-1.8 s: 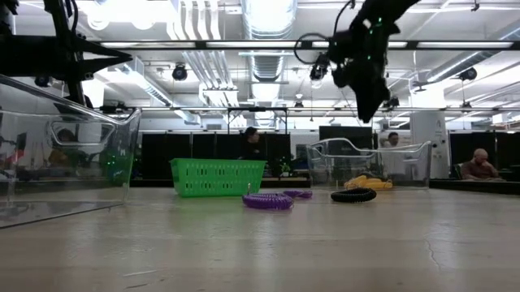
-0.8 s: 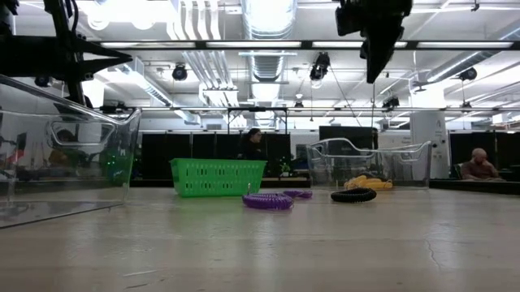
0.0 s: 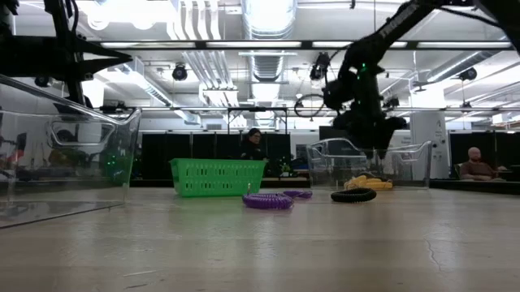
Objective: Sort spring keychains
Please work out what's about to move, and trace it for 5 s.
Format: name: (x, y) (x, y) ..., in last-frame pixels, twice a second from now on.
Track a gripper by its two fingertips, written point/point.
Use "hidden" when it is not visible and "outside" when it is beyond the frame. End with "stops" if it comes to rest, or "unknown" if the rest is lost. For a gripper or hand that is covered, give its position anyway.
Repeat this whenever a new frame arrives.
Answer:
clear plastic bin: (369, 165) (369, 165) (371, 165) (377, 165) stops
yellow spring keychain: (363, 182) (363, 182) (366, 182) (372, 182) (373, 182) (376, 182) (376, 182) (378, 182) stops
black spring keychain: (372, 177) (372, 177) (375, 177) (380, 177) (382, 177) (383, 177) (383, 177) (383, 176) (381, 177) stops
right gripper: (370, 159)/(382, 159) (370, 175)/(380, 175) (376, 178)/(382, 179) (379, 178)/(385, 179) (381, 173)/(387, 174) (381, 178)/(395, 181) (381, 178)/(390, 179) (381, 177)/(387, 177) (377, 176)/(387, 176) (374, 177)/(388, 176) (373, 177)/(386, 175)

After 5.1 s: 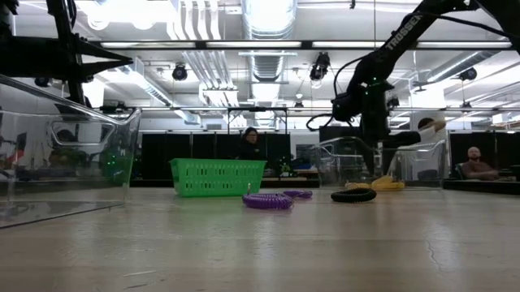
yellow spring keychain: (383, 180) (383, 180) (383, 181) (382, 176) (382, 170) (381, 163) (377, 146) (380, 148) (418, 176) (415, 186) (415, 186)
black spring keychain: (378, 178) (378, 178) (378, 178) (379, 170) (380, 161) (381, 152) (379, 139) (382, 135) (384, 139) (356, 129) (299, 92)
right gripper: (372, 176)/(385, 174) (371, 176)/(384, 175) (375, 180)/(390, 178) (375, 169)/(386, 168) (375, 158)/(382, 158) (374, 147)/(378, 147) (372, 135)/(376, 135) (374, 131)/(378, 131) (376, 135)/(380, 135) (346, 118)/(350, 120) (293, 79)/(297, 81)

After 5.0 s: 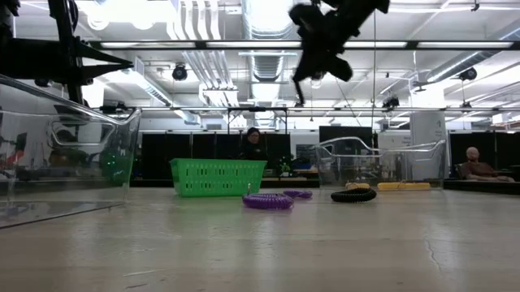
black spring keychain: (299, 92) (249, 103) (218, 136) (218, 162) hidden hidden hidden hidden hidden hidden hidden
right gripper: (293, 79)/(297, 81) (243, 89)/(247, 91) (212, 122)/(217, 124) (212, 148)/(222, 151) (214, 125)/(226, 134) (224, 80)/(237, 93) (246, 63)/(257, 78) (278, 58)/(285, 71) (328, 42)/(332, 52) (377, 32)/(380, 39) outside

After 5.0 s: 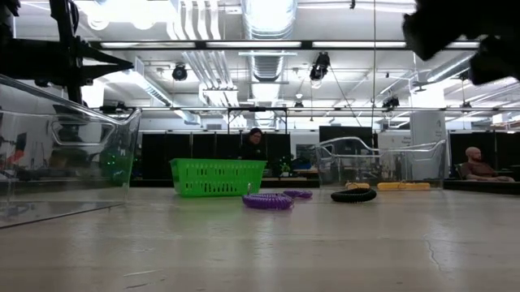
black spring keychain: hidden hidden hidden hidden hidden hidden (437, 108) (345, 92) (305, 86) (273, 63) (266, 54)
left gripper: (134, 63)/(134, 66) (134, 63)/(134, 66) (134, 64)/(134, 67) (134, 67)/(134, 69) (134, 67)/(134, 69) (134, 67)/(134, 69) (134, 64)/(134, 67) (139, 53)/(139, 60) (170, 44)/(168, 61) (219, 36)/(214, 54) (249, 30)/(243, 48)
right gripper: outside outside outside outside outside outside (420, 103)/(428, 107) (348, 89)/(353, 92) (311, 85)/(315, 89) (281, 65)/(285, 70) (274, 57)/(278, 62)

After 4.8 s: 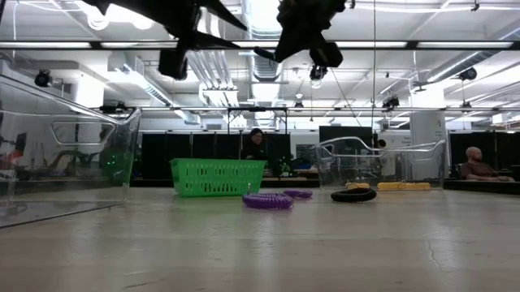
black spring keychain: (266, 54) (265, 53) (263, 52) (260, 49) (254, 46) (245, 57) (229, 88) (211, 124) (210, 152) hidden hidden
left gripper: (248, 30)/(241, 48) (251, 31)/(245, 49) (253, 31)/(248, 50) (255, 35)/(250, 53) (252, 42)/(250, 57) (242, 56)/(243, 64) (225, 85)/(223, 90) (209, 120)/(206, 126) (209, 147)/(203, 152) (222, 107)/(213, 117) (228, 64)/(218, 79)
right gripper: (275, 58)/(279, 62) (273, 56)/(277, 61) (271, 54)/(275, 59) (268, 51)/(272, 55) (261, 44)/(265, 49) (252, 35)/(258, 43) (246, 23)/(255, 40) (245, 15)/(255, 39) (245, 16)/(256, 40) (274, 45)/(286, 65) (314, 94)/(328, 108)

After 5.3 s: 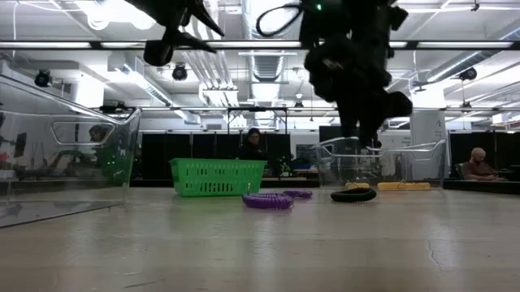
black spring keychain: (353, 195) (353, 195) (353, 195) (348, 183) (326, 119) (308, 67) (306, 63) (301, 61) (297, 59) (298, 53) (297, 45)
left gripper: (224, 36)/(217, 53) (224, 25)/(217, 42) (224, 26)/(217, 43) (227, 26)/(219, 43) (238, 19)/(232, 38) (254, 18)/(248, 38) (282, 30)/(276, 52) (297, 35)/(292, 56) (294, 22)/(288, 46) (292, 12)/(287, 36) (293, 22)/(288, 45)
right gripper: (347, 144)/(363, 148) (358, 176)/(373, 182) (354, 189)/(367, 193) (357, 185)/(363, 188) (333, 122)/(338, 127) (313, 70)/(317, 77) (309, 67)/(313, 74) (305, 63)/(309, 70) (302, 60)/(305, 67) (302, 58)/(305, 65) (300, 53)/(303, 60)

